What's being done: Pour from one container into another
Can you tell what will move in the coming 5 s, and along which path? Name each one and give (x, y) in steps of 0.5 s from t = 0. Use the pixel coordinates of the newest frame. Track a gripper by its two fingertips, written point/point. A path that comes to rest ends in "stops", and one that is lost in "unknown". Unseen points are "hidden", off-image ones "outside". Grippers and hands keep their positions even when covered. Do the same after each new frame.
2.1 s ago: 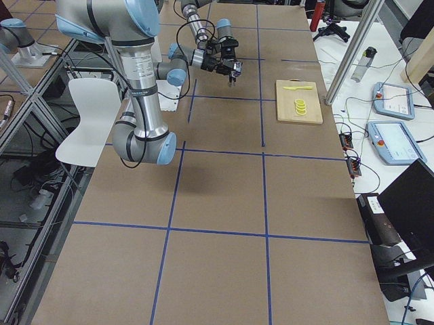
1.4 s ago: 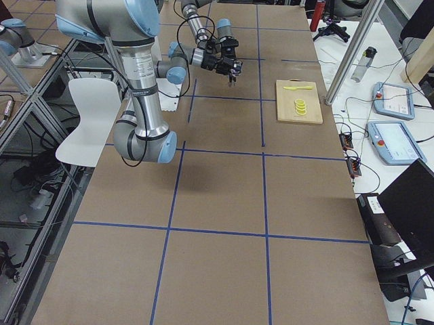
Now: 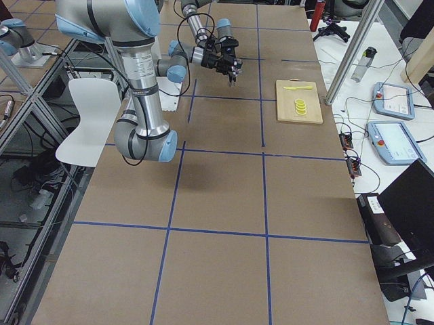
clear glass cup: (237, 65) (237, 65) (238, 66) (238, 66) (238, 66) (237, 62) (236, 59) (235, 55) (235, 57) stops
steel double jigger: (232, 77) (232, 77) (232, 77) (232, 77) (232, 77) (232, 77) (232, 77) (232, 77) (234, 74) (238, 68) (243, 53)
robot's left gripper: (234, 81)/(231, 82) (234, 81)/(231, 82) (234, 81)/(231, 82) (234, 81)/(231, 82) (234, 81)/(231, 82) (234, 81)/(230, 81) (234, 81)/(230, 81) (234, 81)/(231, 81) (235, 80)/(231, 81) (242, 72)/(238, 73) (250, 58)/(247, 58)
robot's right gripper: (238, 72)/(241, 67) (238, 72)/(241, 68) (239, 73)/(242, 68) (239, 73)/(242, 67) (239, 73)/(242, 67) (239, 68)/(242, 63) (239, 62)/(241, 60) (236, 57)/(239, 59) (236, 59)/(238, 63) stops

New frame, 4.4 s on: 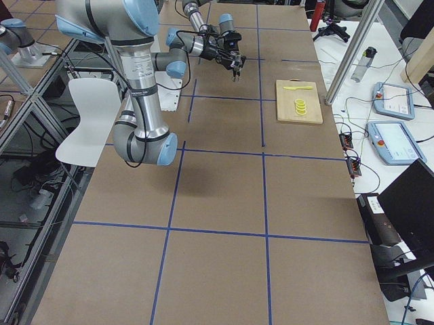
steel double jigger: (236, 72) (242, 57) (247, 42) (253, 27) (258, 13) (258, 7) (254, 9) (251, 10) (250, 12) (250, 14) (249, 16)
robot's left gripper: (239, 75)/(235, 76) (248, 62)/(245, 63) (255, 46)/(252, 47) (256, 30)/(253, 31) (262, 12)/(260, 13) (260, 7)/(259, 8) (255, 6)/(255, 7) (253, 8)/(253, 10) (252, 11)/(252, 13) (252, 13)/(252, 14) (252, 16)/(252, 18)

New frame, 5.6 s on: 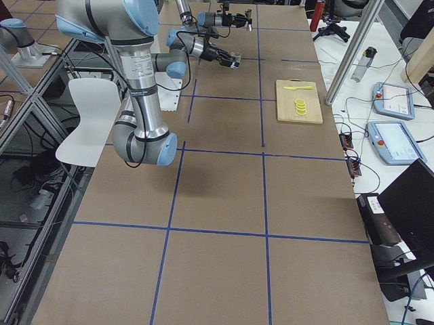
steel double jigger: (248, 20) (247, 25) (246, 29) (244, 32) (243, 35) (242, 38) (240, 41) (239, 43) (238, 44) stops
robot's left gripper: (251, 20)/(251, 21) (250, 25)/(250, 26) (248, 29)/(248, 31) (247, 32)/(247, 34) (247, 34)/(246, 36) (244, 38)/(243, 40) (242, 42)/(242, 43) (241, 45)/(241, 47) (241, 45)/(240, 47) (239, 46)/(238, 48) (237, 48)/(236, 50)

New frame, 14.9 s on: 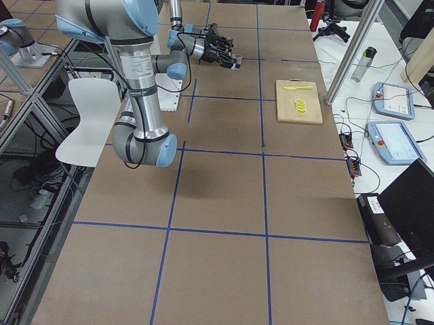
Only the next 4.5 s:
robot's left gripper: (233, 46)/(231, 50) (232, 43)/(230, 50) (233, 40)/(231, 46) (233, 35)/(232, 41) (234, 29)/(231, 35) (234, 27)/(230, 34) (239, 19)/(232, 26) (246, 10)/(238, 20) (256, 5)/(248, 15) outside/(260, 8)

